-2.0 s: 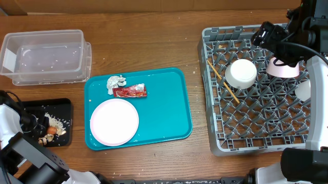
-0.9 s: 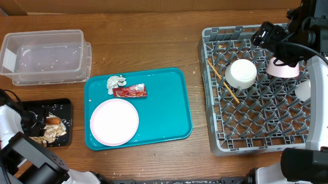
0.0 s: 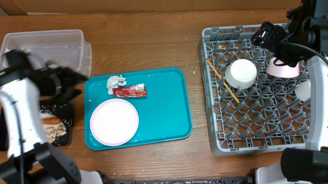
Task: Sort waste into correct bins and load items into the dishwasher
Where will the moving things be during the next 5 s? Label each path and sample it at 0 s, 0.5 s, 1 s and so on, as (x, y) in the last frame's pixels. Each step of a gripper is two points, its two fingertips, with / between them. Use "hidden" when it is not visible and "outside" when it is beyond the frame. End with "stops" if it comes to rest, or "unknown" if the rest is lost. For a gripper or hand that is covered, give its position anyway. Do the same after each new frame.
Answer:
robot's left gripper: (86, 90)/(93, 78) (136, 87)/(160, 81) (131, 90)/(154, 83) (132, 97)/(153, 88) (131, 95)/(148, 87) (135, 91)/(141, 88) (143, 93)/(143, 93) (120, 79)/(136, 75) (124, 79)/(138, 77) (122, 90)/(139, 89) (137, 90)/(139, 90)

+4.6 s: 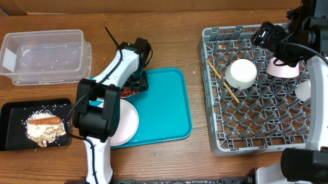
red snack wrapper: (127, 91) (128, 92) (133, 91) (140, 80) hidden (55, 65) stops
robot's left gripper: (123, 91)/(140, 90) (139, 91)/(139, 91) (149, 91)/(149, 91) (157, 74)/(157, 74) (123, 35)/(123, 35) (59, 25)/(68, 20) (70, 40)/(88, 28) (104, 62)/(127, 56) (104, 82)/(127, 79) (106, 89)/(127, 87) (111, 84)/(122, 83)

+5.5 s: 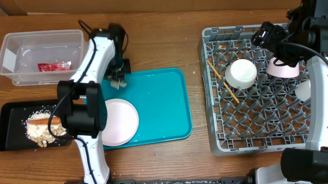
crumpled white napkin: (117, 82) hidden (57, 59) (56, 61) hidden (55, 61) stops
robot's left gripper: (120, 79)/(120, 79) (93, 34)/(94, 33) (37, 53)/(61, 40) (56, 52)/(80, 38) (93, 72)/(120, 65) (88, 89)/(117, 80) (29, 120)/(44, 91) (27, 122)/(41, 93) stops
robot's right gripper: (251, 42)/(276, 55) (251, 42)/(276, 55) (251, 42)/(276, 55) (251, 42)/(276, 55) (251, 42)/(276, 55) (251, 42)/(276, 55) (251, 42)/(276, 54) (224, 50)/(245, 62) (150, 93)/(175, 90) (130, 115)/(152, 109) (131, 117)/(147, 112)

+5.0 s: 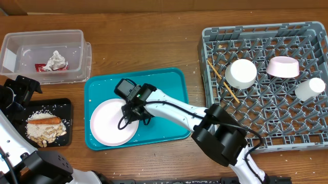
pale pink plate: (114, 122) (114, 122) (119, 118) (166, 77) (243, 22) (268, 19) (269, 24) (265, 31) (260, 39) (260, 44) (261, 44)
robot's right gripper: (131, 117)/(147, 112) (137, 116)/(143, 115) (143, 116)/(143, 116) (184, 70)/(184, 70) (278, 35)/(278, 35) (303, 24)/(303, 24) (300, 31)/(300, 31) (292, 40)/(293, 40) (283, 42)/(283, 42) (263, 46)/(280, 48) (269, 43)/(292, 53)

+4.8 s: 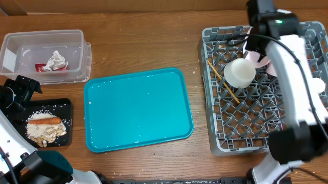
robot's right gripper: (260, 47)/(281, 52) (274, 72)/(296, 85) (259, 113)/(285, 135) (255, 113)/(279, 136) (254, 102)/(275, 125) (249, 111)/(262, 129) (250, 96)/(265, 103) (250, 99)/(272, 105) (248, 101)/(274, 105) (248, 102)/(276, 105) (249, 102)/(277, 105)

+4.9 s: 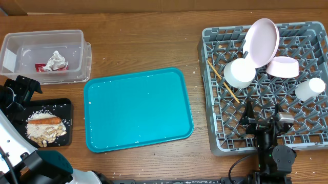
robot's left gripper: (28, 122)/(41, 93) (28, 122)/(41, 93) (28, 122)/(41, 93) (28, 122)/(41, 93) (28, 122)/(41, 93) (28, 122)/(41, 93) (23, 124)/(39, 96) (49, 83)/(71, 63) (88, 89)/(115, 86) (91, 105)/(117, 103) (90, 104)/(117, 104)

